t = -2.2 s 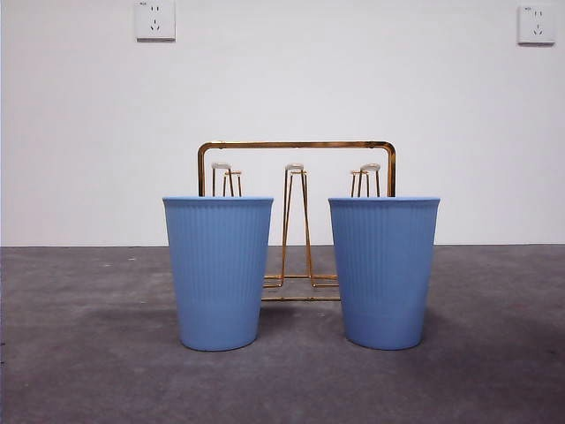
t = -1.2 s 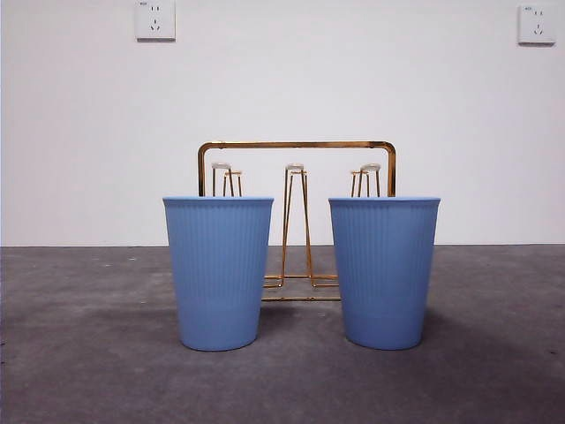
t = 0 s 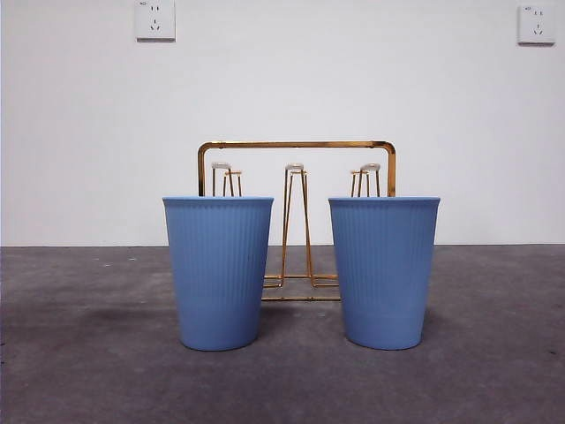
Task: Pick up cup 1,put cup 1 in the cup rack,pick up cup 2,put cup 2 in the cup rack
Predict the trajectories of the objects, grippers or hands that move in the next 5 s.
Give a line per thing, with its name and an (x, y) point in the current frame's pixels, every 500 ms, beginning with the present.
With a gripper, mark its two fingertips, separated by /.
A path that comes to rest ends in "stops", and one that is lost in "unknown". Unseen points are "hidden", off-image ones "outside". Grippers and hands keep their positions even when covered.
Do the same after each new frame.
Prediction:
blue ribbed cup: (384, 269) (384, 269) (384, 269) (384, 269) (386, 269) (388, 266) (397, 221) (397, 60) hidden hidden hidden
right gripper: outside outside (490, 0)/(561, 60) (404, 136)/(483, 169) (398, 204)/(456, 226) (409, 247)/(440, 260) (433, 202)/(445, 206) (427, 63)/(438, 69) outside outside outside

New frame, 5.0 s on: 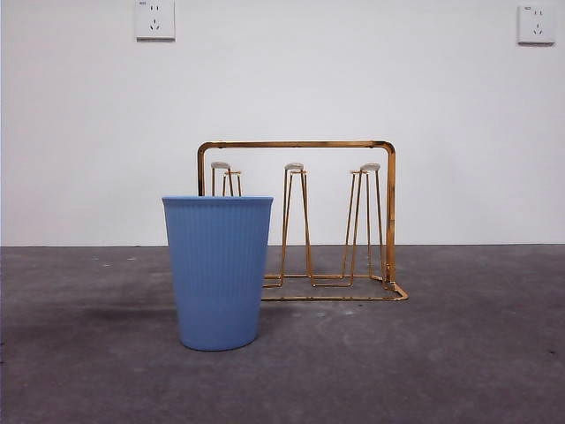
blue ribbed cup: hidden hidden hidden hidden hidden hidden hidden (361, 61) (361, 138) (369, 183) (372, 206)
left gripper: outside outside outside outside outside outside outside (322, 67)/(381, 38) (325, 141)/(381, 116) (333, 183)/(390, 165) (337, 204)/(394, 189)

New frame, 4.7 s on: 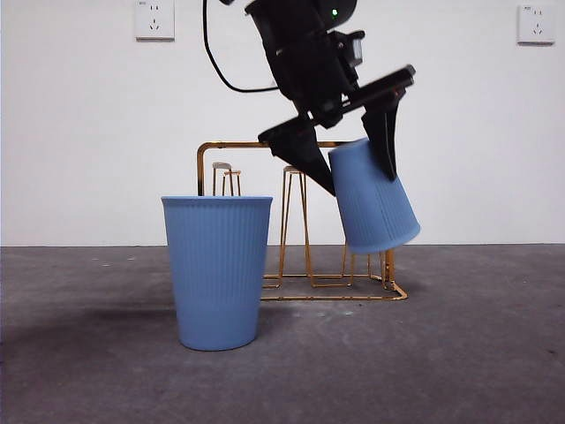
blue ribbed cup: (372, 198) (372, 211) (370, 214) (367, 214) stops
blue ribbed cup: (218, 269) (218, 269) (218, 269) (218, 269) (218, 269) (218, 269) (218, 269) (218, 269) (218, 269) (218, 269) (212, 257)
left gripper: (335, 196)/(393, 180) (337, 209)/(394, 194) (335, 207)/(405, 187) (331, 205)/(411, 179) (310, 214)/(397, 186) (312, 155)/(410, 112) outside outside outside outside outside
right gripper: outside outside outside outside outside outside outside outside (267, 81)/(309, 111) (237, 212)/(282, 227) (248, 228)/(265, 235)

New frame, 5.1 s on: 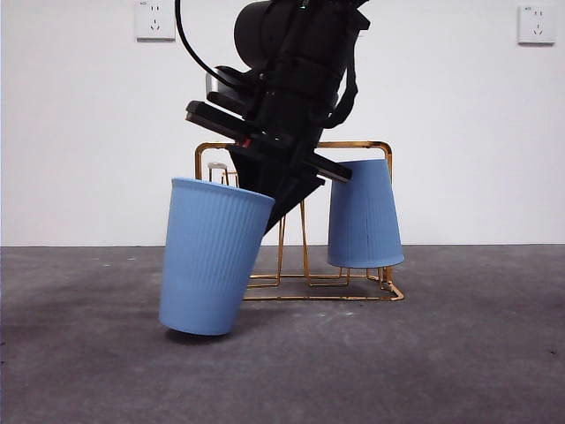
blue ribbed cup: (211, 254) (216, 3) hidden hidden hidden hidden hidden hidden hidden hidden (204, 12)

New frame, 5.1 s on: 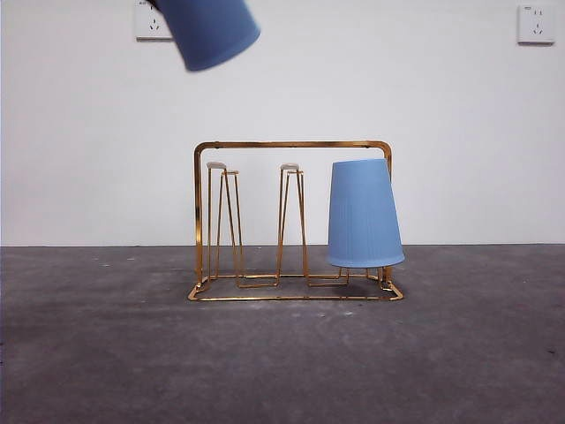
blue ribbed cup: (204, 12) (186, 90) (195, 131) (189, 111) (213, 71) (201, 94) (169, 132) (170, 132) (177, 129) (190, 141) (208, 172)
left gripper: (166, 17)/(230, 0) (155, 104)/(217, 86) (165, 144)/(226, 129) (158, 125)/(222, 108) (182, 89)/(245, 61) (168, 111)/(235, 85) (133, 145)/(206, 129) (135, 145)/(206, 128) (142, 144)/(213, 125) (157, 155)/(224, 136) (175, 185)/(241, 167)

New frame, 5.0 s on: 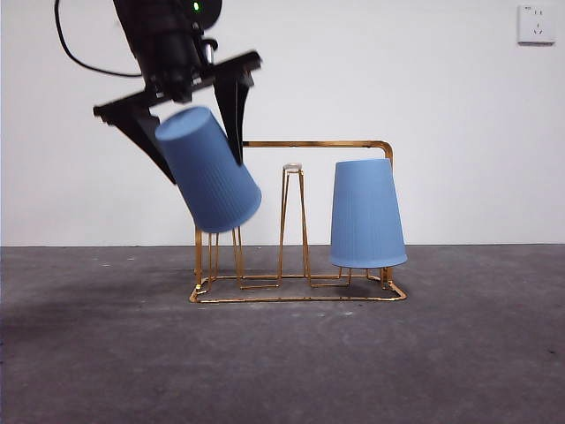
blue ribbed cup: (207, 170) (219, 202) (230, 203) (237, 212) stops
gold wire cup rack: (296, 223) (296, 223) (305, 221) (310, 222) stops
left gripper: (175, 184)/(240, 165) (187, 214)/(249, 197) (197, 213)/(259, 194) (195, 205)/(267, 180) (173, 133)/(247, 101) outside outside outside outside outside outside

